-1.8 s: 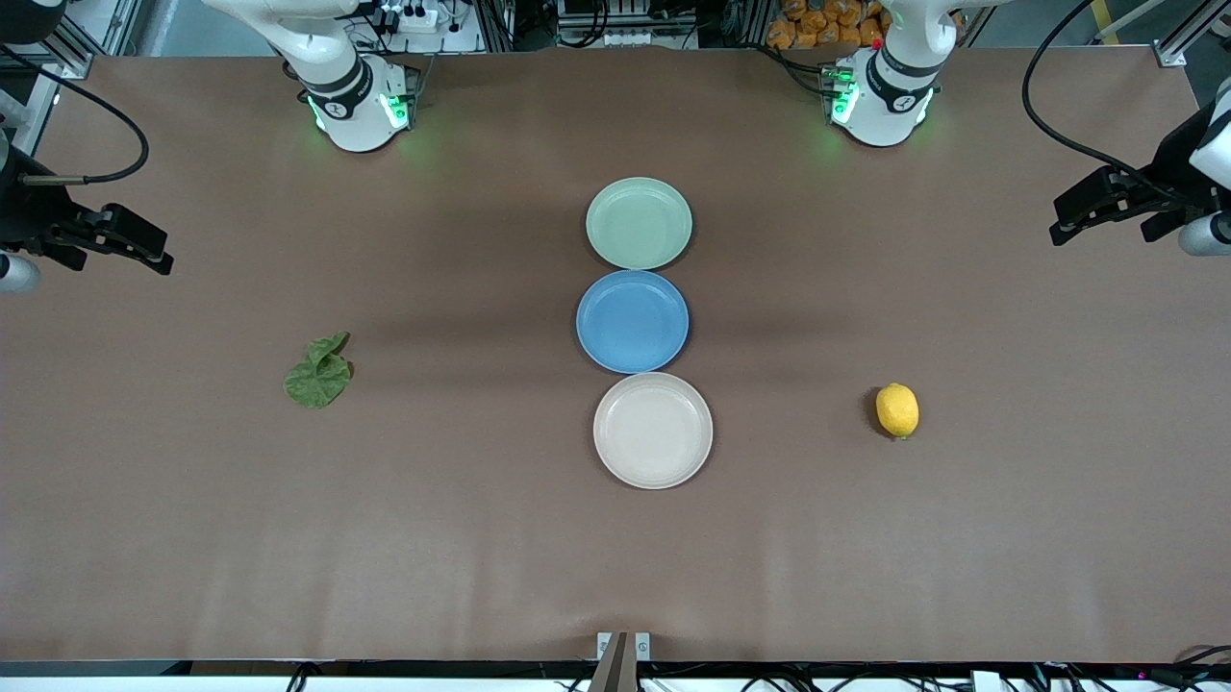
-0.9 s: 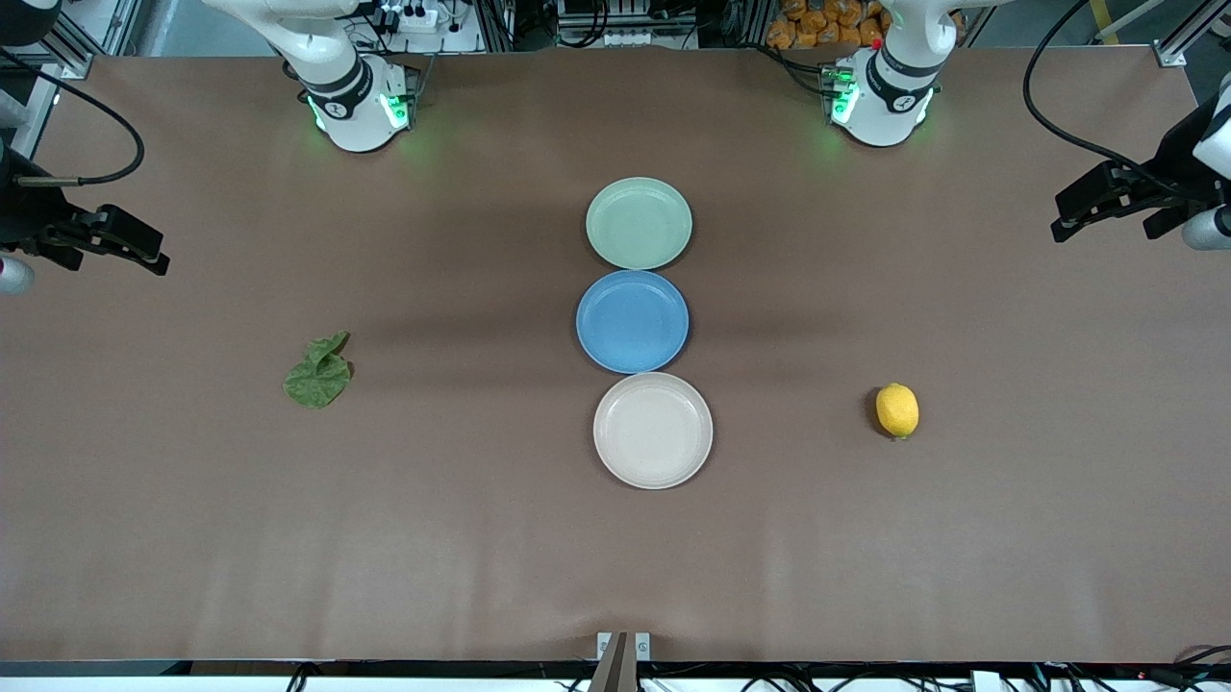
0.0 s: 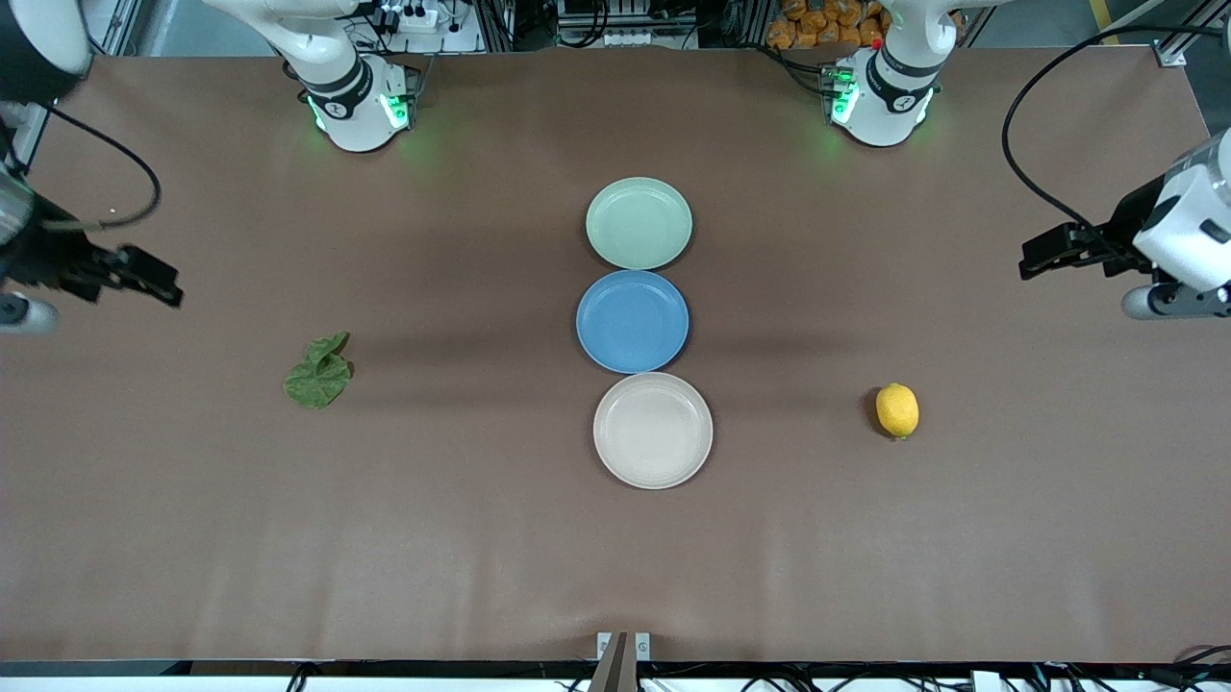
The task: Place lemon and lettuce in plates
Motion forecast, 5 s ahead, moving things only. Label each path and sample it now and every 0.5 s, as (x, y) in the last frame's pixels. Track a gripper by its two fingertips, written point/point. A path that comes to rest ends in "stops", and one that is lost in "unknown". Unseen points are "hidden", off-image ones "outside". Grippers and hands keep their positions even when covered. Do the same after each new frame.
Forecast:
green lettuce leaf: (319, 373) (319, 373) (319, 373) (319, 373) (319, 373) (319, 371) (319, 359) (352, 342) (486, 293) (574, 244) (611, 237)
yellow lemon: (896, 409) (896, 409) (896, 409) (896, 409) (896, 409) (896, 409) (896, 409) (896, 410) (888, 415) (849, 419) (759, 413)
robot's left gripper: (1025, 273)/(1101, 269) (994, 323)/(1064, 320) (950, 360)/(1011, 357) (929, 370)/(986, 367) (908, 383)/(964, 383) (889, 390)/(943, 391) (876, 403)/(927, 404) (877, 405)/(916, 406) (880, 414)/(915, 415) (824, 407)/(862, 407) (729, 400)/(766, 398)
robot's right gripper: (102, 296)/(177, 300) (169, 336)/(233, 341) (239, 357)/(292, 362) (274, 374)/(322, 378) (297, 374)/(342, 378) (311, 377)/(329, 379) (309, 369)/(310, 369) (345, 350)/(346, 351) (489, 295)/(491, 295) (583, 232)/(585, 232) (625, 222)/(627, 222)

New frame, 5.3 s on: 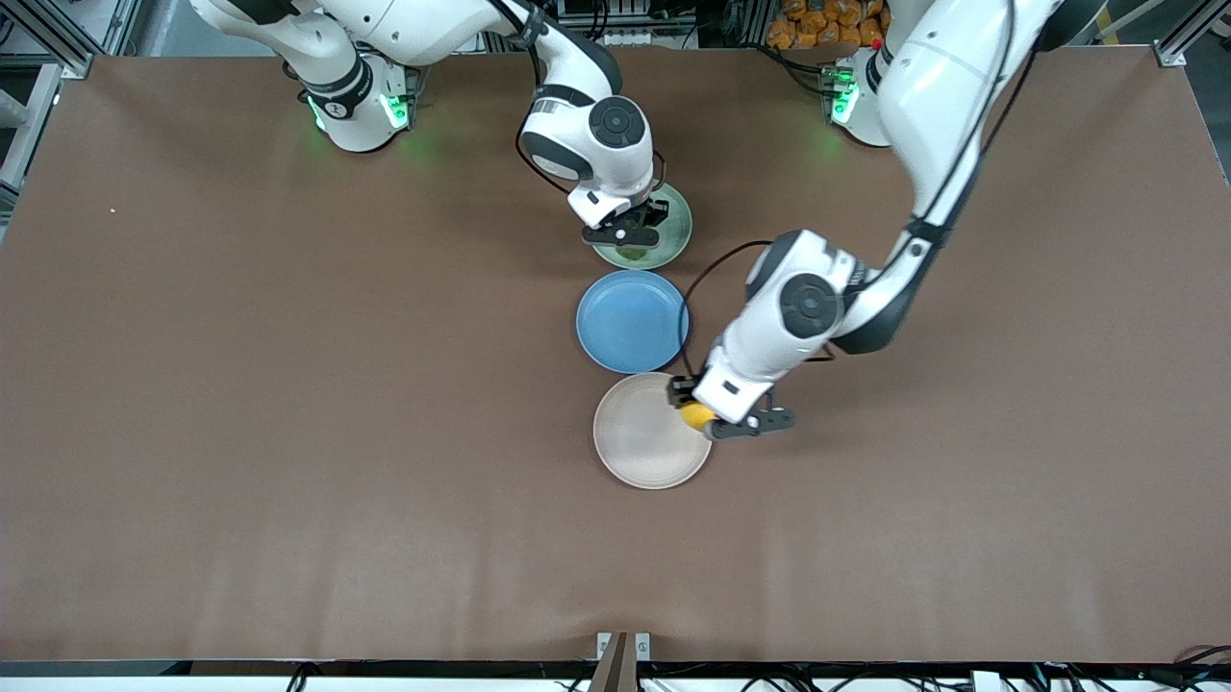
yellow lemon: (698, 409) (659, 409) stops
robot's left gripper: (676, 403)/(711, 398) (640, 405)/(672, 399) (647, 414)/(683, 406) (694, 428)/(746, 414) (830, 399)/(892, 384) (952, 344)/(1032, 333) (1017, 288)/(1103, 276) (1054, 265)/(1143, 253) (1078, 247)/(1168, 235) (1033, 244)/(1114, 238) (1031, 234)/(1112, 229)
robot's right gripper: (621, 227)/(640, 228) (595, 219)/(645, 222) (529, 258)/(584, 259) (385, 329)/(443, 328) (214, 377)/(277, 374) (92, 330)/(167, 336) (35, 262)/(112, 276) outside/(63, 246) (17, 238)/(98, 252) (59, 249)/(139, 258) (61, 251)/(141, 260)

